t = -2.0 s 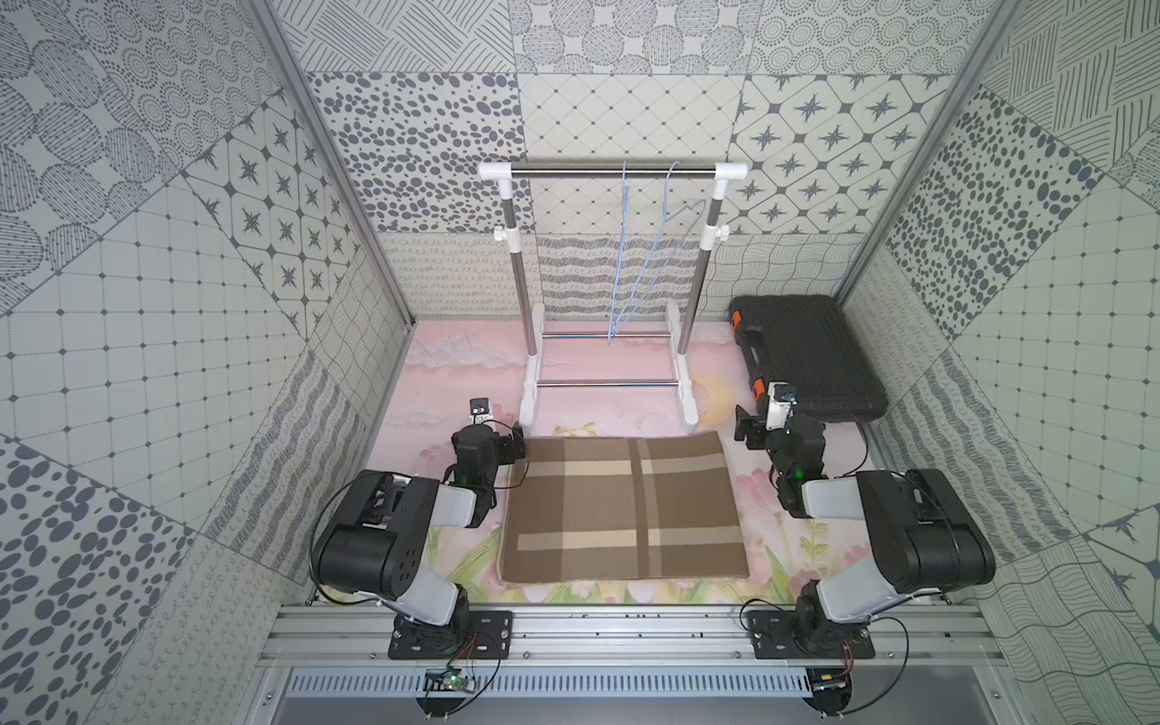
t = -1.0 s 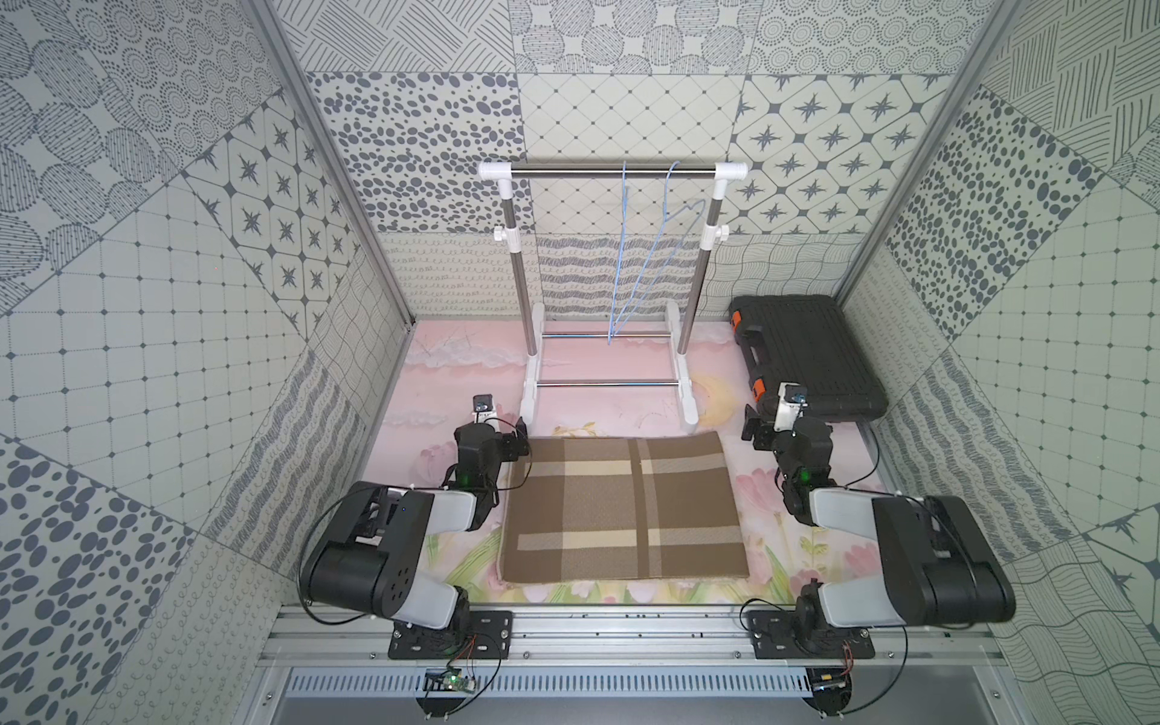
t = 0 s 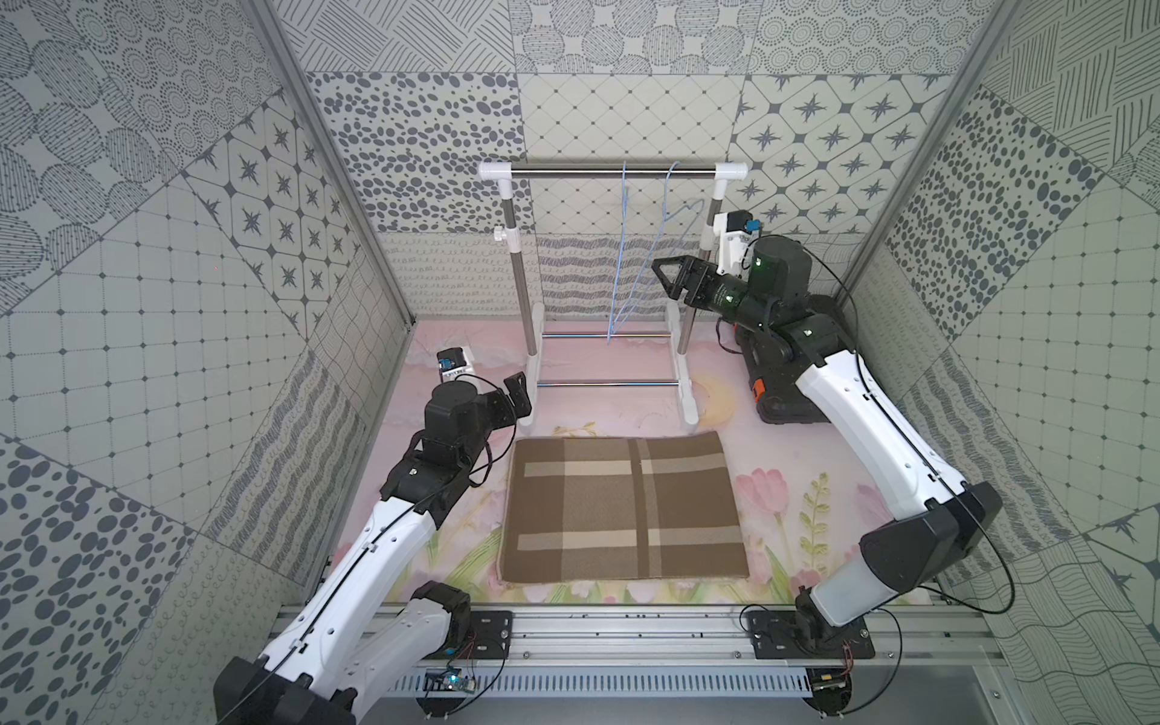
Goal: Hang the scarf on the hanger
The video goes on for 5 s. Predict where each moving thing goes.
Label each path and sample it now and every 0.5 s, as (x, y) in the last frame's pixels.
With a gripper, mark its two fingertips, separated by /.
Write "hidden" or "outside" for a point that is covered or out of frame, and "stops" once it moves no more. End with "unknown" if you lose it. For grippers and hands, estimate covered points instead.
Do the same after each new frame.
light blue wire hanger: (654, 254) (654, 254) (651, 252) (661, 238) (654, 358) (642, 468) (619, 500) stops
robot's left gripper: (477, 389)/(523, 376) (483, 407)/(526, 392) (484, 410)/(528, 395) (487, 410)/(530, 396) (493, 412)/(535, 398) (503, 424)/(542, 407) (507, 460)/(542, 439) (505, 487)/(536, 462) (515, 494)/(549, 470) (526, 495)/(561, 472) (549, 502)/(586, 482)
robot's right gripper: (655, 262)/(683, 271) (636, 252)/(658, 260) (635, 254)/(638, 255) (650, 236)/(651, 236) (645, 322)/(646, 323) (631, 482)/(633, 482) (600, 515)/(603, 515) (594, 517)/(596, 516) (582, 533)/(608, 523) (664, 456)/(708, 464) (723, 487)/(753, 501)

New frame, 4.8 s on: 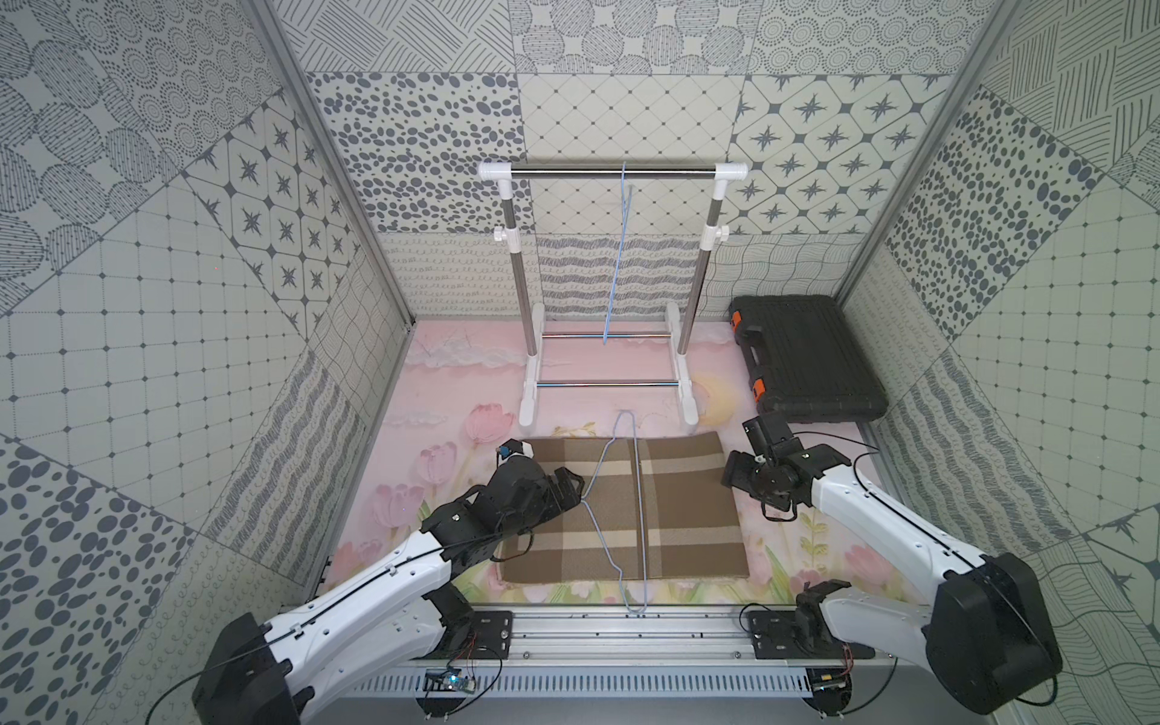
brown plaid scarf: (623, 507) (623, 507) (618, 508) (604, 508) (590, 509) stops
robot's left gripper: (546, 501)/(582, 481) (550, 501)/(586, 480) (549, 501)/(586, 480) (548, 494)/(584, 474) (548, 500)/(575, 476) (548, 518)/(560, 497) (553, 502)/(561, 484) stops
robot's right gripper: (726, 476)/(763, 492) (720, 490)/(737, 499) (716, 492)/(717, 492) (668, 475)/(669, 475) (604, 491)/(605, 491) (597, 496)/(598, 496) stops

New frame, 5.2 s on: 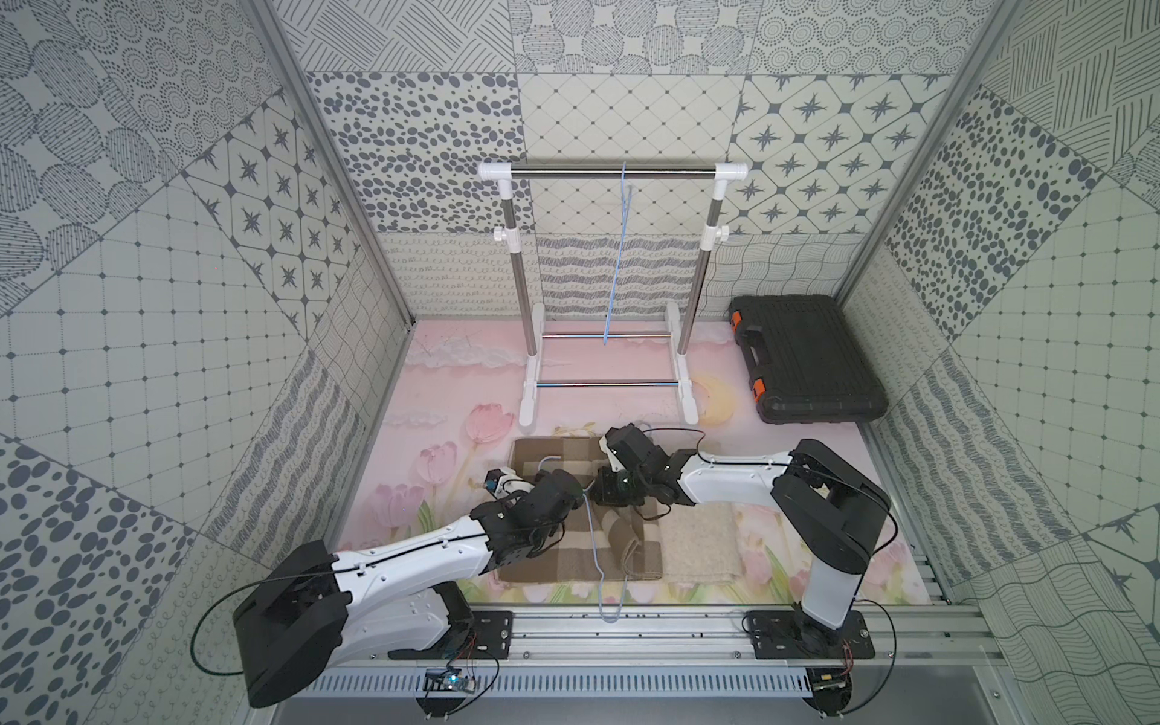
light blue wire hanger: (609, 513) (614, 517) (614, 517) (618, 517) (620, 515) (627, 511) (636, 507) stops
robot's left gripper: (559, 484)/(559, 483) (558, 487)/(558, 485) (558, 486)/(558, 485) (563, 482)/(564, 481) (565, 481)/(565, 479) (565, 483)/(569, 473) (557, 475)/(571, 459) (593, 487)/(615, 482) (607, 498)/(629, 504) (594, 488)/(621, 497) (619, 492)/(620, 493)
robot's right gripper: (591, 497)/(592, 497) (597, 497)/(623, 497) (606, 528)/(607, 528) (607, 513)/(626, 510) (590, 515)/(607, 510) (597, 510)/(599, 510) (616, 503)/(618, 503) (620, 501)/(621, 501) (621, 493)/(622, 494) stops

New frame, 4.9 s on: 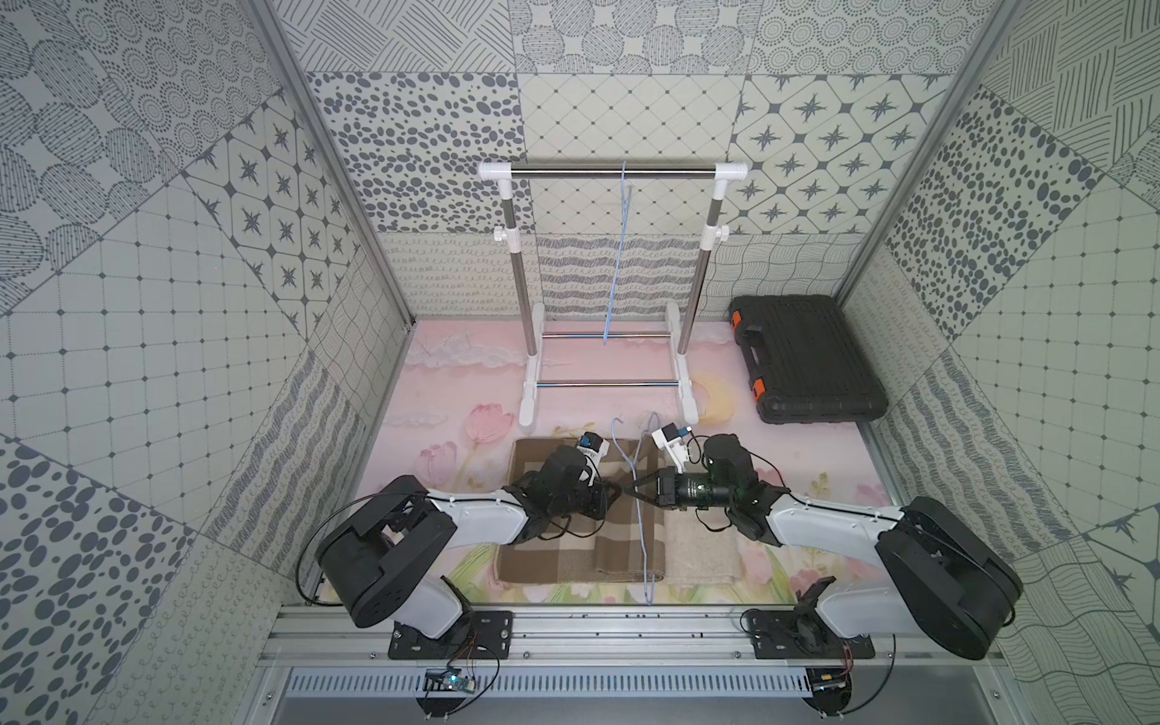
brown plaid scarf: (585, 509) (583, 509) (570, 509) (567, 509) (563, 509) (562, 509) (562, 509) (562, 503) (578, 483) (633, 449) (642, 455)
light blue wire hanger: (642, 500) (639, 499) (630, 496) (628, 498) (624, 499) (627, 500) (626, 495) (619, 485) (613, 458) (642, 428) (654, 420)
robot's left gripper: (612, 490)/(621, 493) (620, 470)/(622, 471) (569, 467)/(570, 467) (539, 478)/(541, 478) (524, 487)/(525, 487) (493, 493)/(530, 476) (548, 511)/(553, 509) (544, 530)/(555, 519) (526, 476)/(544, 457) (524, 405)/(541, 394) (581, 370)/(597, 366)
robot's right gripper: (626, 489)/(627, 489) (626, 489)/(626, 490) (615, 485)/(616, 485) (619, 490)/(620, 490) (619, 490)/(620, 490) (624, 496)/(625, 496) (618, 490)/(619, 490) (623, 481)/(624, 480) (595, 445)/(596, 444) (626, 411)/(627, 411) (650, 375)/(652, 375)

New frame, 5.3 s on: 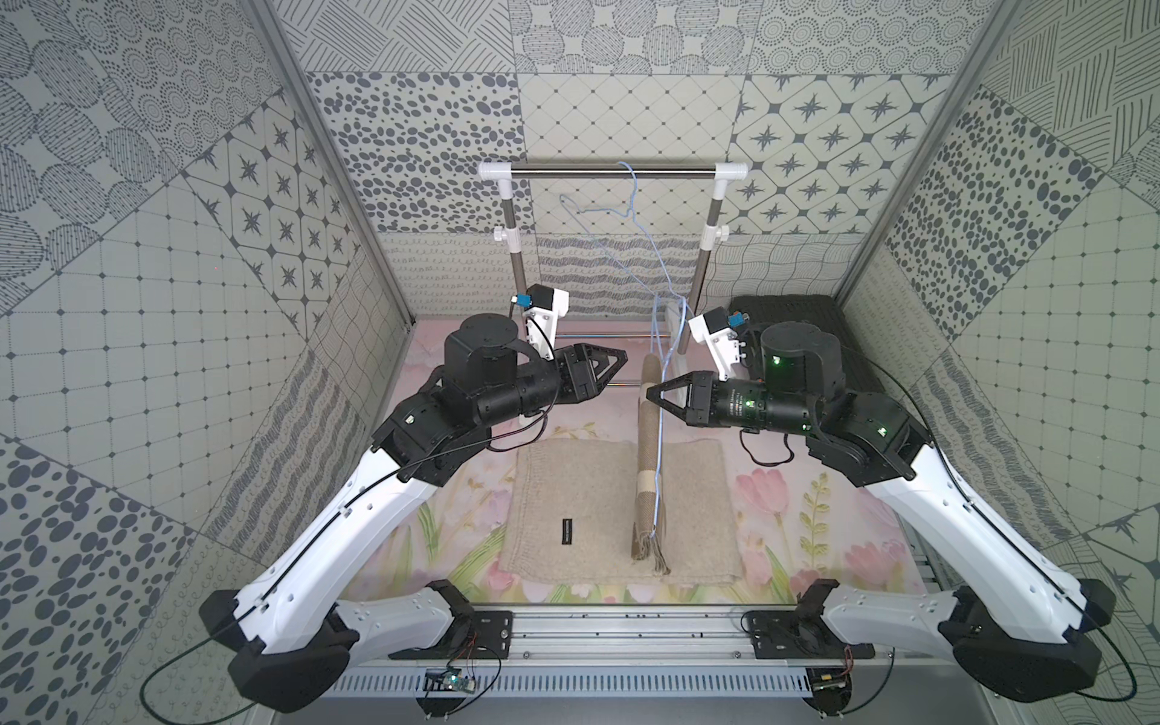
brown plaid scarf: (649, 459) (608, 418) (608, 400) (598, 407) (602, 395) (602, 387) (587, 385) (554, 376) (557, 350) (558, 326) (556, 321)
light blue wire hanger: (662, 415) (624, 373) (618, 354) (609, 352) (605, 342) (600, 331) (586, 320) (559, 306) (554, 287) (558, 270) (558, 266)
robot's left gripper: (609, 360)/(626, 357) (601, 372)/(622, 375) (600, 400)/(628, 405) (623, 381)/(627, 382) (619, 366)/(621, 366) (607, 351)/(609, 351) (589, 343)/(592, 343) (543, 334)/(546, 334) (555, 299)/(558, 299) (570, 289)/(572, 289) (567, 292)/(579, 291)
robot's right gripper: (647, 393)/(649, 394) (610, 346)/(611, 346) (604, 326)/(605, 326) (598, 328)/(599, 328) (596, 318)/(601, 320) (632, 289)/(649, 296) (666, 292)/(683, 301) (666, 295)/(682, 305) (659, 297)/(675, 307) stops

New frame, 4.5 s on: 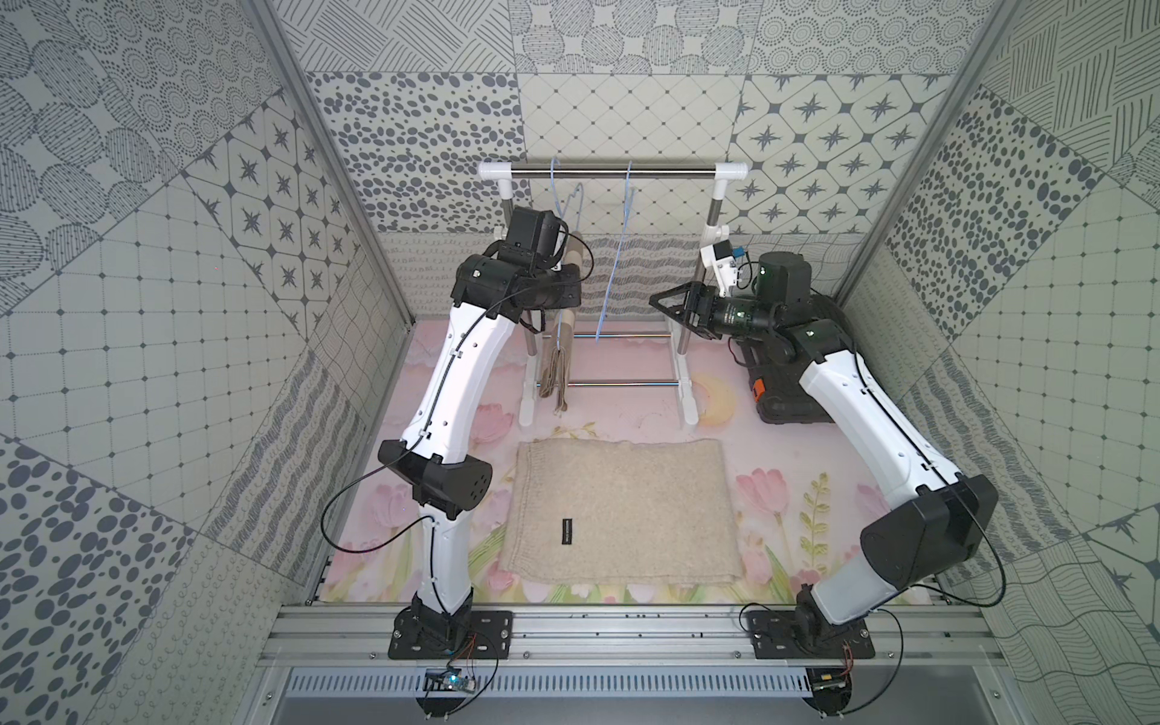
light blue wire hanger: (558, 270) (558, 266) (559, 262) (563, 260) (567, 257) (571, 255) stops
light blue wire hanger: (616, 250) (619, 248) (622, 246) (624, 244) (627, 243) (623, 242) (621, 236) (612, 241) (605, 329) (611, 482) (596, 496)
robot's left gripper: (569, 290)/(571, 290) (570, 290)/(576, 290) (571, 294)/(607, 298) (615, 284)/(651, 301) (616, 250)/(653, 271) (596, 232)/(633, 249) (621, 227)/(622, 228) (615, 226)/(616, 226) (579, 316)/(580, 316) (594, 459)/(596, 459) (581, 510)/(582, 510)
robot's right gripper: (651, 300)/(667, 312) (651, 299)/(666, 310) (664, 296)/(679, 307) (680, 295)/(694, 305) (692, 290)/(706, 301) (693, 289)/(708, 301) (692, 288)/(707, 302) (688, 287)/(704, 301) (691, 341)/(711, 355) (676, 428)/(702, 441) (699, 476)/(731, 492)

